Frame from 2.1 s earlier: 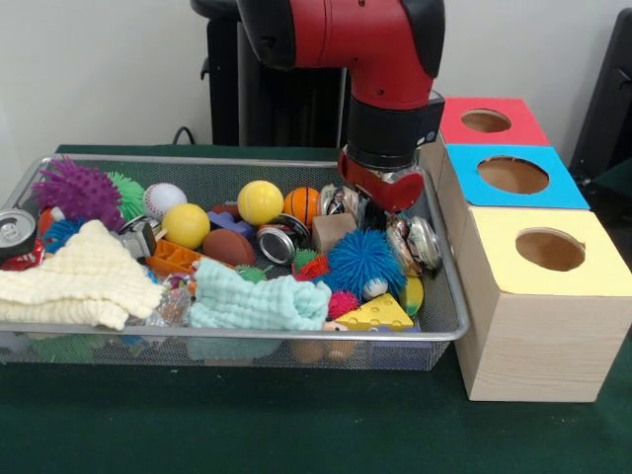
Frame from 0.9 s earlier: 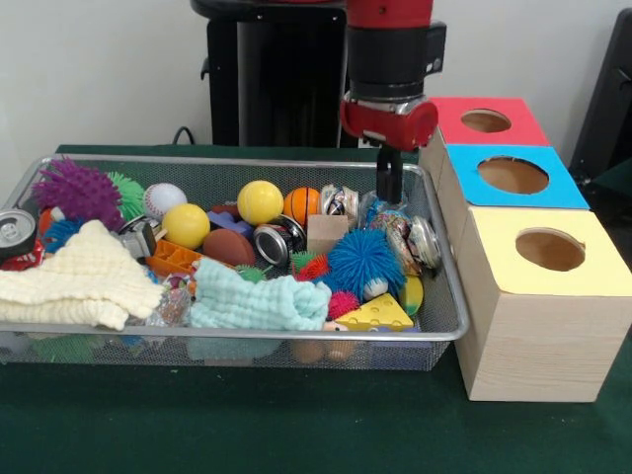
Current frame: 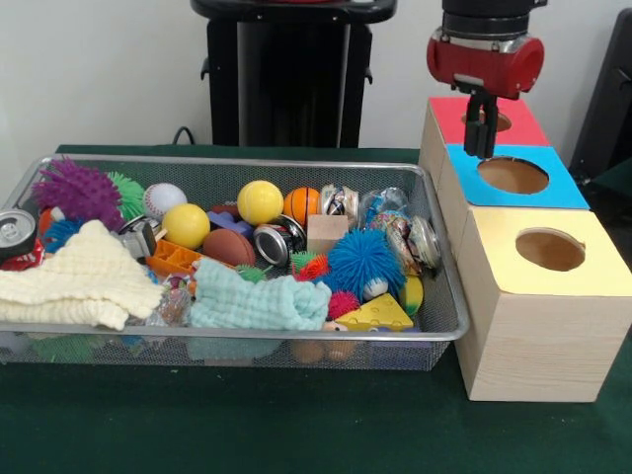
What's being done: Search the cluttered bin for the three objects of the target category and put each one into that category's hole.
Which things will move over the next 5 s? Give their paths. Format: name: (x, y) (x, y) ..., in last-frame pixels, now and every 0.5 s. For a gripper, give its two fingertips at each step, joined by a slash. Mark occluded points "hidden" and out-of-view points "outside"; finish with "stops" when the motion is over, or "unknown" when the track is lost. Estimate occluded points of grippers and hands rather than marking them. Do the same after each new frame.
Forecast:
gripper: (475, 159)/(475, 159) (497, 192)/(497, 192) (457, 221)/(457, 221) (376, 292)/(376, 292) (390, 329)/(390, 329) (460, 313)/(460, 313) (497, 259)/(497, 259) (501, 253)/(501, 253) (498, 254)/(498, 254) (493, 247)/(493, 247) (460, 250)/(460, 250)

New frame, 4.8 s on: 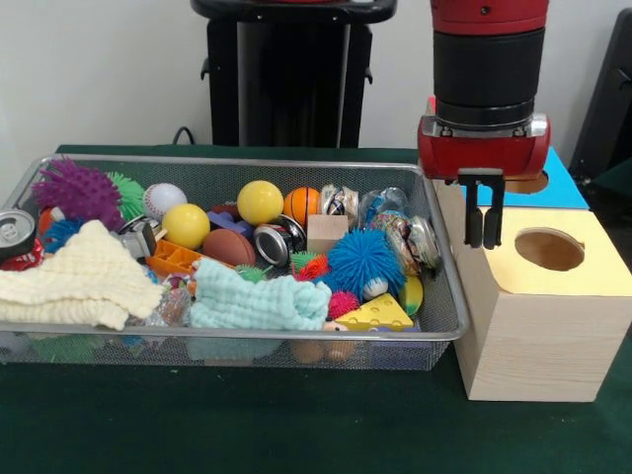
gripper: (482, 247)/(482, 247) (447, 251)/(447, 251) (448, 274)/(448, 274) (418, 316)/(418, 316) (376, 360)/(376, 360) (390, 369)/(390, 369) (411, 356)/(411, 356) (417, 345)/(417, 345) (405, 384)/(405, 384) (409, 401)/(409, 401) (484, 367)/(484, 367)

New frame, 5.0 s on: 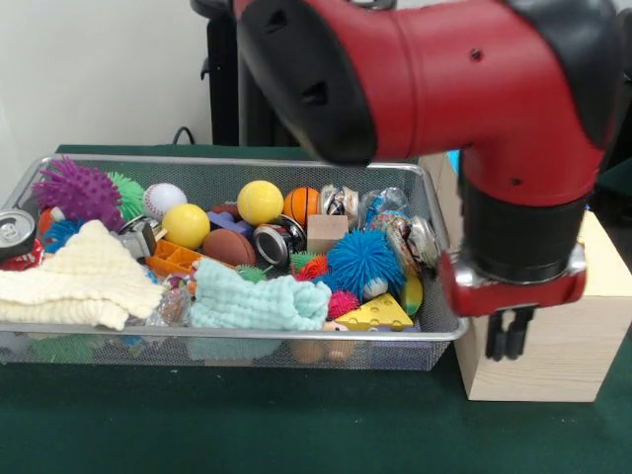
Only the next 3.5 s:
gripper: (502, 360)/(502, 360) (529, 354)/(529, 354) (517, 326)/(517, 326) (481, 303)/(481, 303) (387, 314)/(387, 314) (333, 334)/(333, 334) (313, 353)/(313, 353) (303, 358)/(303, 358)

